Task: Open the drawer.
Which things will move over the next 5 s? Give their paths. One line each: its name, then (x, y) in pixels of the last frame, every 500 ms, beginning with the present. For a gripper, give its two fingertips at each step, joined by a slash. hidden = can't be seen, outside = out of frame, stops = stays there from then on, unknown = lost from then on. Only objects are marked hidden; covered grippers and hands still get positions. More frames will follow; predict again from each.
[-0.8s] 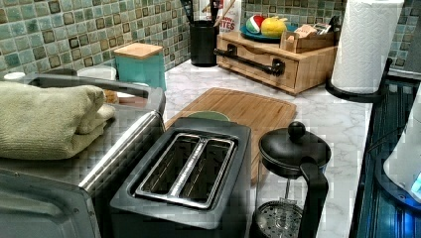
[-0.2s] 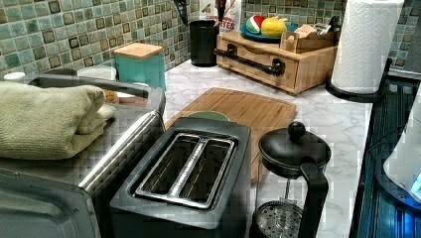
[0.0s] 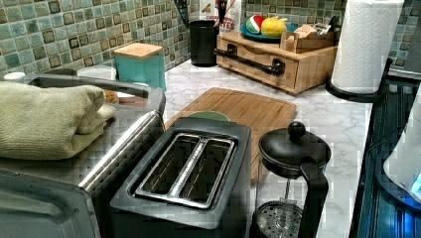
wooden drawer with black handle: (274, 58) (274, 58) (274, 58) (274, 58) (274, 58) (274, 58) (274, 58) (274, 58) (274, 58) (271, 59) (260, 63)
black robot gripper: (187, 28)/(221, 24) (191, 32)/(219, 28) (199, 37)/(223, 32) (219, 47)/(242, 40) (227, 50)/(249, 43) (229, 58)/(250, 50) (230, 68)/(250, 59) (229, 72)/(249, 63) (226, 74)/(247, 64) (220, 75)/(242, 66) (203, 81)/(227, 71)

